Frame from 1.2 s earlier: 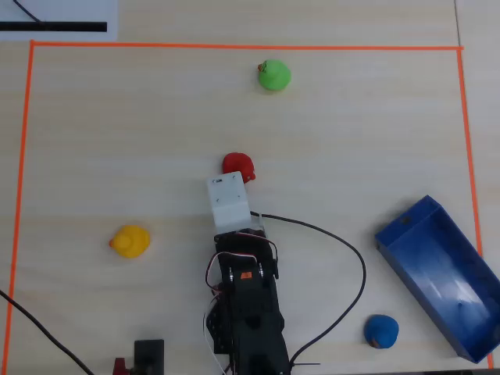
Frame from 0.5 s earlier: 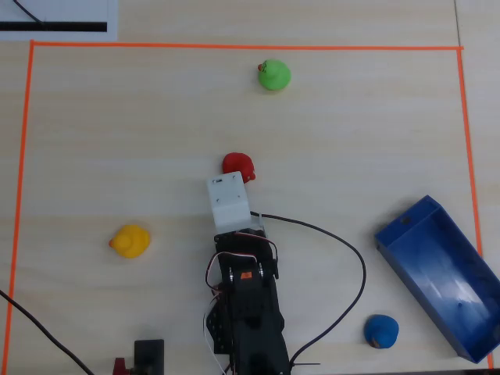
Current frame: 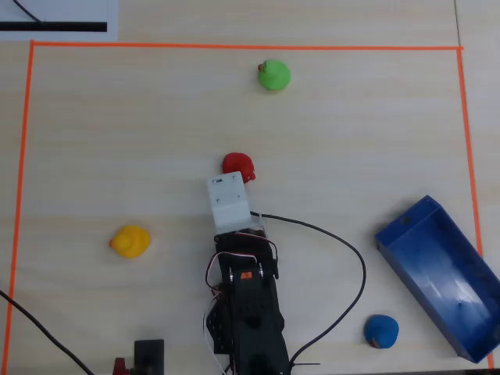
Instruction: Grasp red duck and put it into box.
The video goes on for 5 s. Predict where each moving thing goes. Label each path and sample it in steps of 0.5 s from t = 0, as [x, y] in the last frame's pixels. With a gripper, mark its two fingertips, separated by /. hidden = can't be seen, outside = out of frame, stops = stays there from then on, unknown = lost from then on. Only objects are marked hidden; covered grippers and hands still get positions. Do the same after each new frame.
red duck: [238, 168] [238, 168] [238, 168] [238, 168] [238, 168] [238, 168] [238, 168] [238, 168] [240, 168] [251, 167] [291, 141]
gripper: [239, 234]/[239, 234] [239, 234]/[239, 234] [239, 234]/[239, 234] [239, 234]/[239, 234] [243, 197]/[243, 197] [244, 174]/[222, 174] [252, 159]/[228, 159] [261, 165]/[236, 164] [260, 167]/[244, 167] [264, 169]/[258, 168] [304, 148]/[298, 145]

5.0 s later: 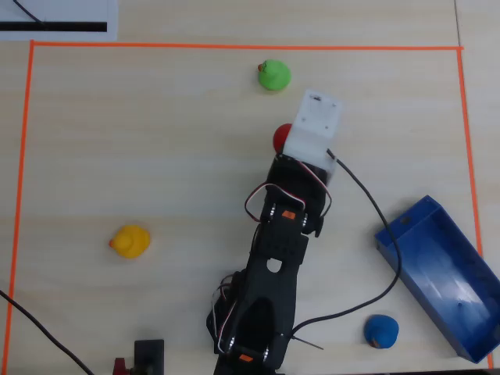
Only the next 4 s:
red duck: [291, 141] [418, 206] [446, 258] [443, 267] [433, 267] [429, 266] stops
gripper: [304, 148]/[298, 145] [430, 221]/[427, 214] [454, 283]/[452, 276] [463, 277]/[461, 270] [456, 280]/[449, 258] [401, 202]/[399, 198] [252, 204]/[252, 204] [242, 230]/[242, 230] [242, 234]/[242, 234]

